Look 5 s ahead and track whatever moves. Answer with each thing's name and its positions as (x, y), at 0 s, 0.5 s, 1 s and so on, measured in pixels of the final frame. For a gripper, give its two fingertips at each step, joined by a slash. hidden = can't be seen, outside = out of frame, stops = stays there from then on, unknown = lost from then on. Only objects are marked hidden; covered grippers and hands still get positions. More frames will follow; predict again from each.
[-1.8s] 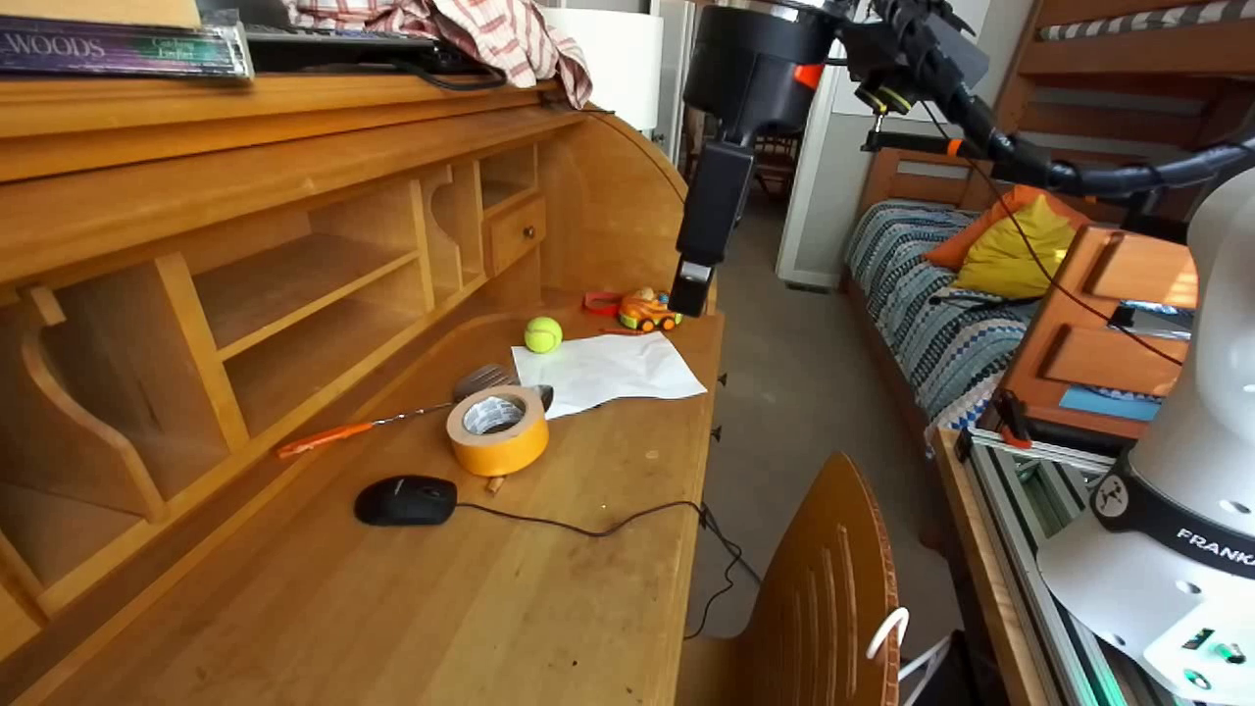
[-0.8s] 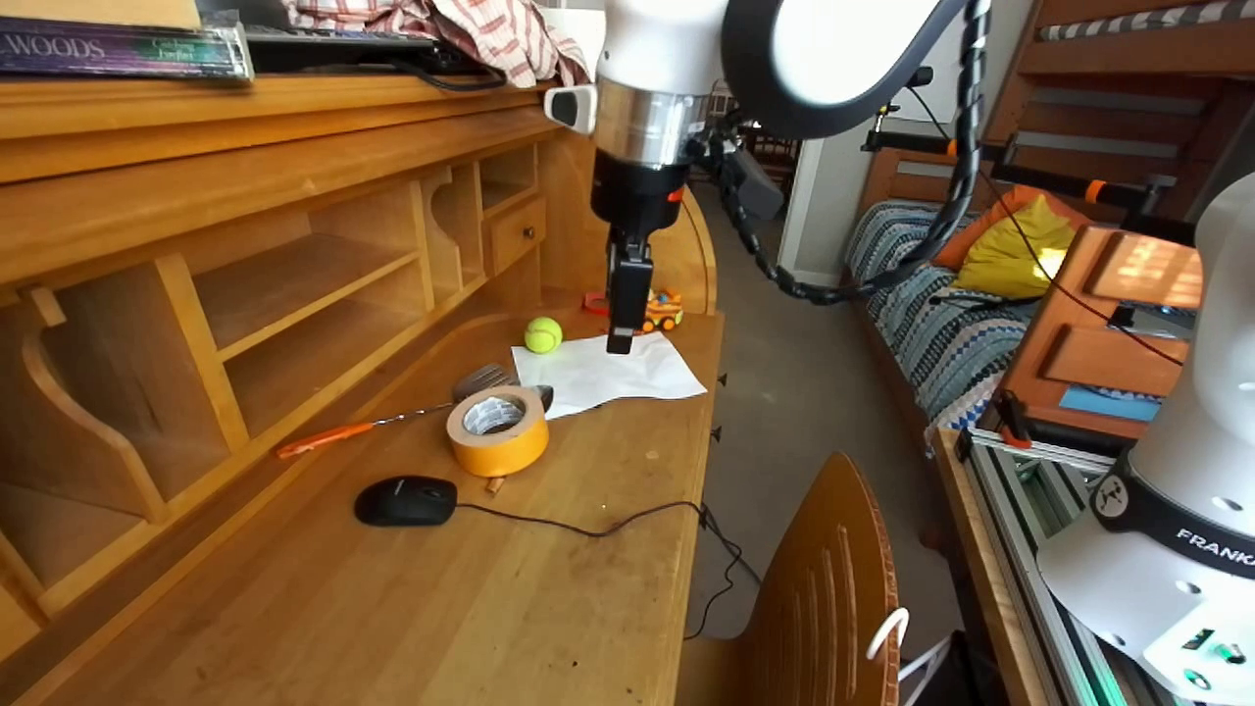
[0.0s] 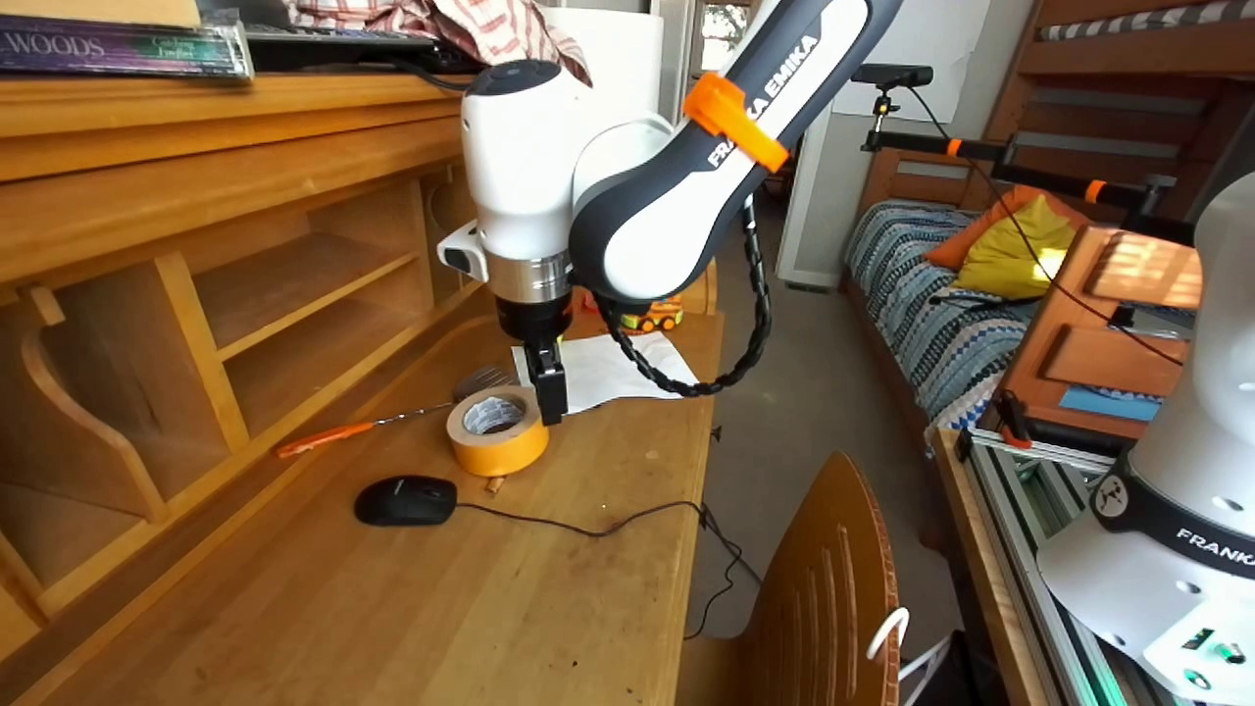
orange tape roll: (498, 429) (498, 429) (498, 429) (503, 415) (545, 391) (597, 365) (630, 352) (636, 361) (614, 398) (592, 457) (588, 487)
gripper: (537, 364)/(553, 417) (512, 396)/(527, 450) (507, 430)/(514, 457) (507, 430)/(509, 445) (518, 378)/(513, 392) (573, 343)/(562, 350) (628, 343)/(616, 339) (629, 342)/(619, 327) (612, 372)/(607, 351) (583, 428)/(572, 407) (574, 465)/(556, 449)

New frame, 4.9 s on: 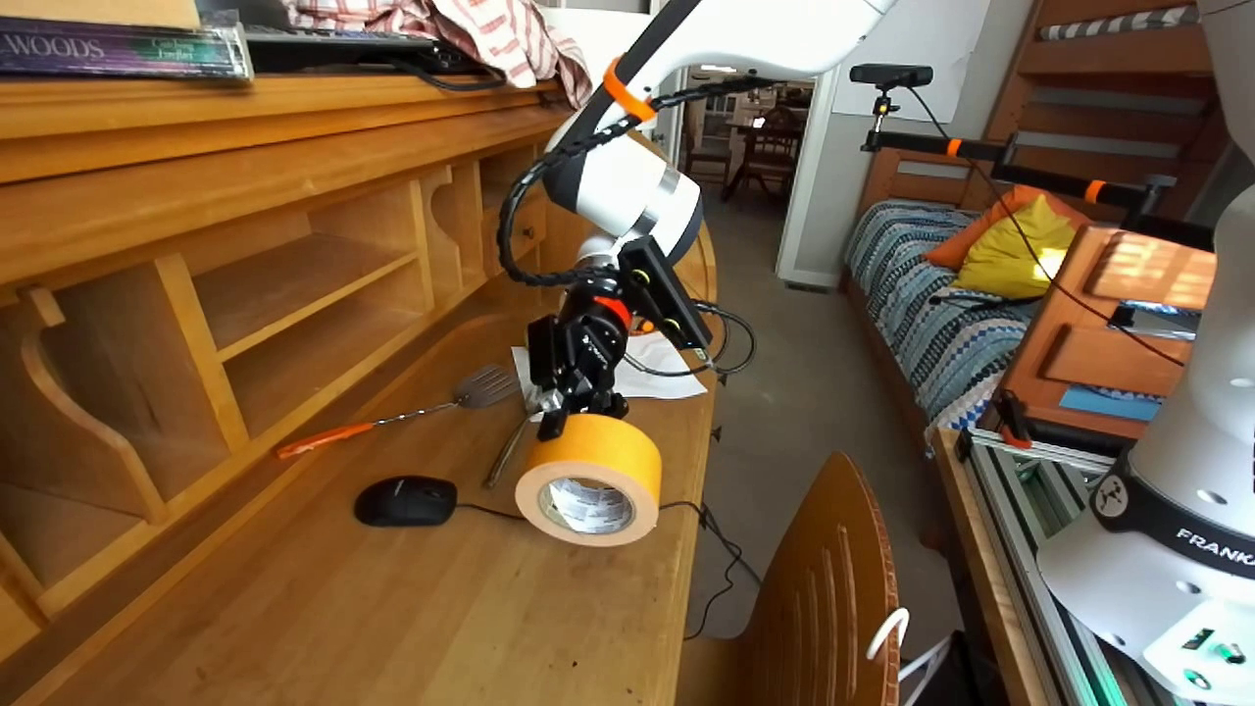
orange tape roll: (588, 481) (584, 527) (575, 555) (579, 550) (584, 544) (588, 540) (580, 543) (564, 551) (539, 561) (504, 576) (470, 589)
gripper: (574, 457)/(557, 441) (565, 510)/(545, 498) (554, 540)/(532, 530) (544, 538)/(520, 528) (556, 529)/(488, 499) (558, 519)/(481, 487) (545, 491)/(473, 472) (592, 427)/(530, 425) (659, 334)/(629, 343) (650, 253)/(653, 264) (632, 265)/(648, 285)

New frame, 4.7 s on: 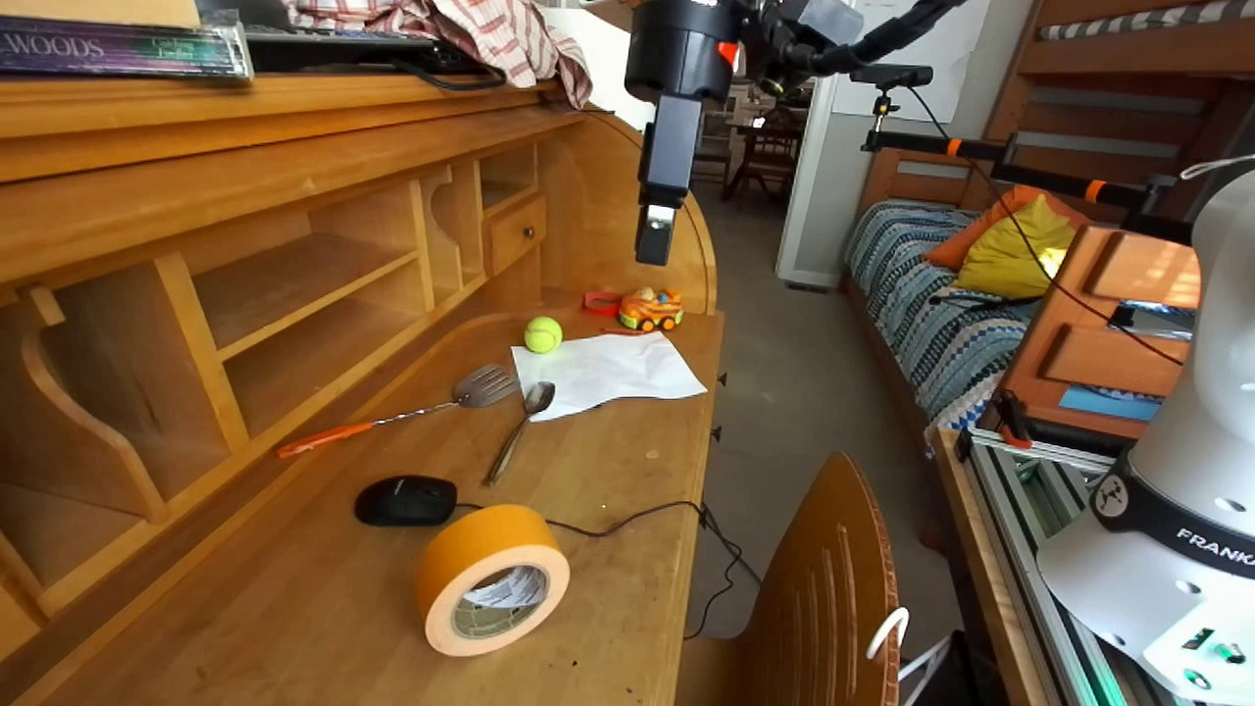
orange tape roll: (492, 580) (459, 593) (419, 609) (378, 625) (339, 641) (312, 649) (285, 658) (285, 660) (396, 633) (495, 610) (555, 588)
gripper: (648, 253)/(653, 265) (596, 292)/(618, 325) (468, 396)/(491, 460) (390, 468)/(409, 550) (342, 549)/(354, 639) (311, 615)/(314, 665) (306, 656)/(306, 658) outside outside (505, 629)/(506, 629) (567, 617)/(567, 617)

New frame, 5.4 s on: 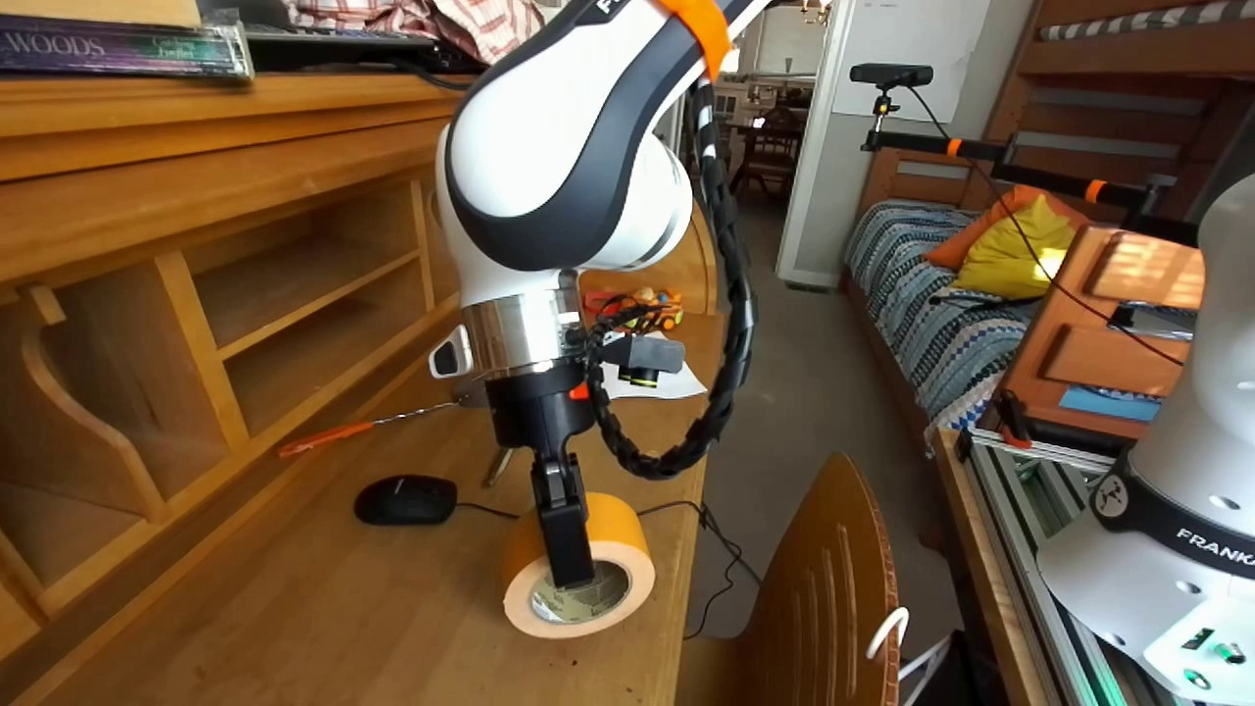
gripper: (585, 593)/(585, 593) (575, 598)/(575, 600) (560, 578)/(561, 612) (554, 558)/(557, 608) (586, 562)/(584, 612) (591, 532)/(578, 591) (590, 516)/(575, 582) (605, 497)/(593, 567) (629, 488)/(626, 536) (636, 479)/(636, 531) (628, 452)/(632, 521)

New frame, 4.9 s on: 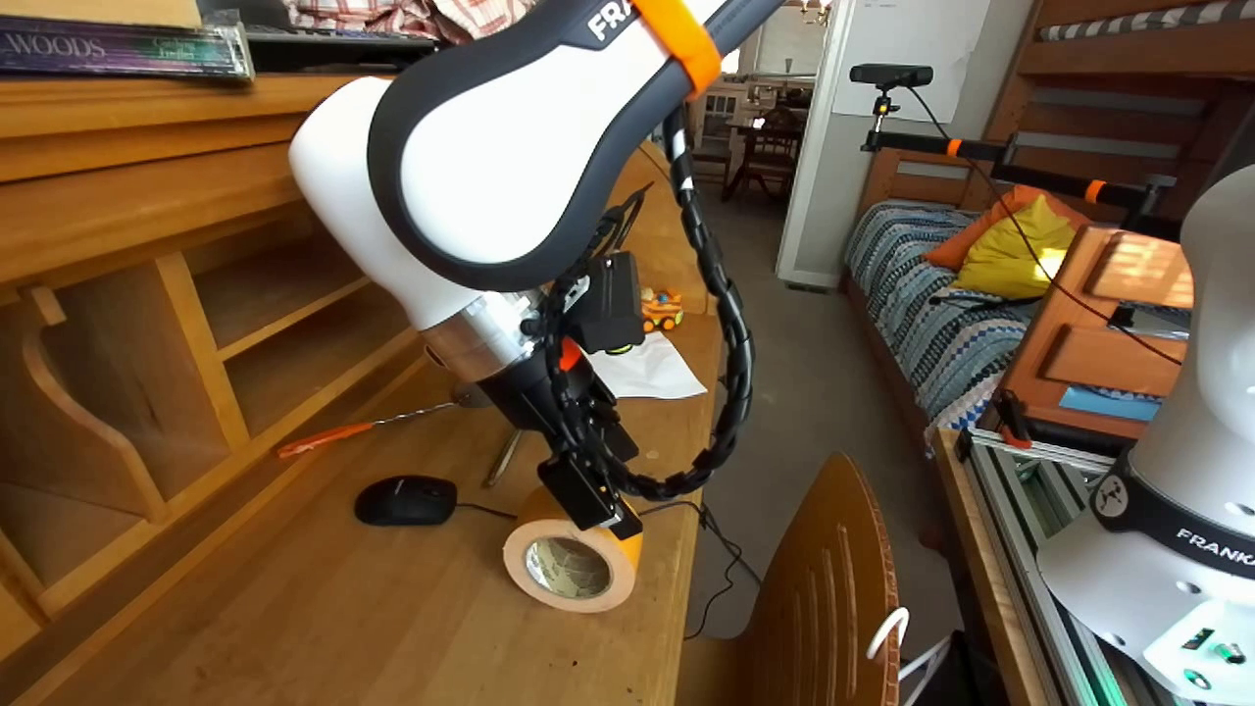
orange tape roll: (573, 549) (573, 549) (573, 549) (573, 550) (574, 551) (603, 552) (668, 528) (718, 428) (691, 339) (659, 281) (600, 314)
gripper: (630, 455)/(633, 524) (610, 450)/(614, 519) (588, 469)/(590, 542) (583, 484)/(585, 547) (584, 497)/(585, 540) (601, 499)/(604, 545) (698, 514)/(693, 571) (742, 382)/(734, 425) (696, 250)/(698, 274) (681, 248)/(684, 269) (630, 291)/(622, 315)

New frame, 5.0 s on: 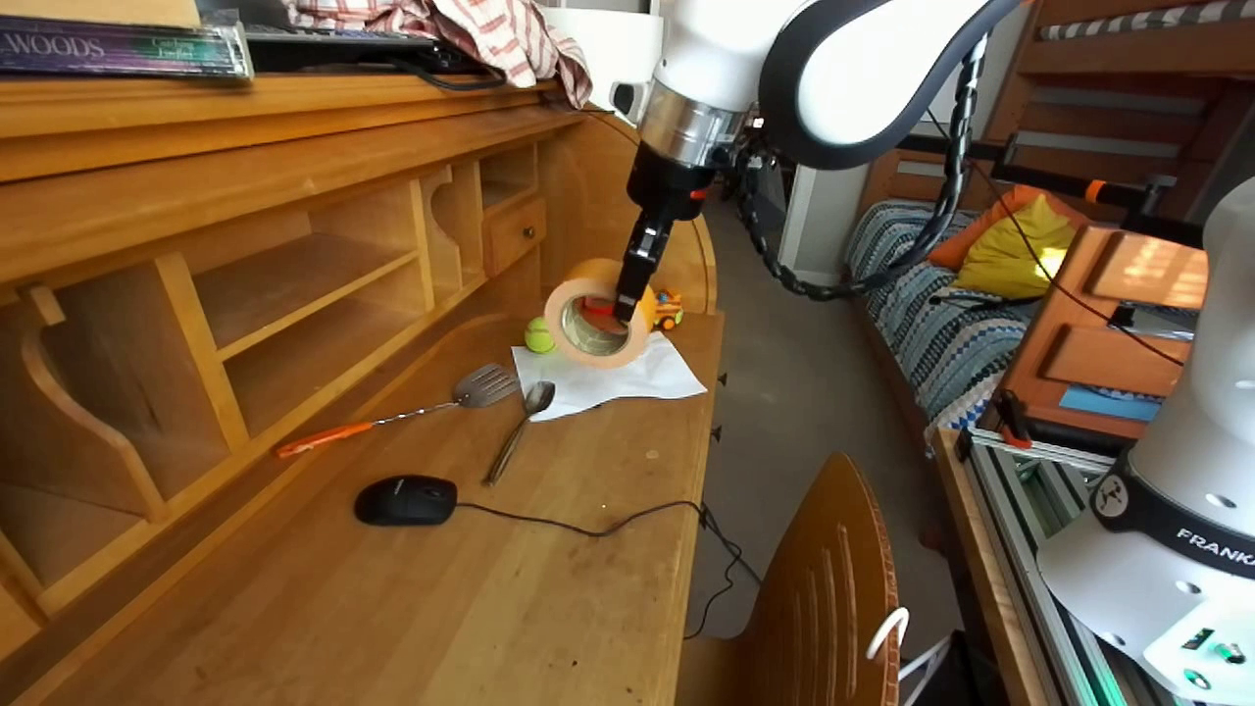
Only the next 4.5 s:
orange tape roll: (600, 314) (576, 288) (585, 274) (592, 253) (575, 222) (543, 209) (543, 204) (537, 214) (517, 280) (514, 293)
gripper: (630, 291)/(622, 315) (607, 275)/(596, 300) (621, 259)/(609, 284) (627, 247)/(612, 267) (609, 218)/(593, 234) (577, 204)/(563, 223) (577, 202)/(562, 220) (568, 221)/(551, 237) (545, 290)/(528, 310) (549, 293)/(531, 314)

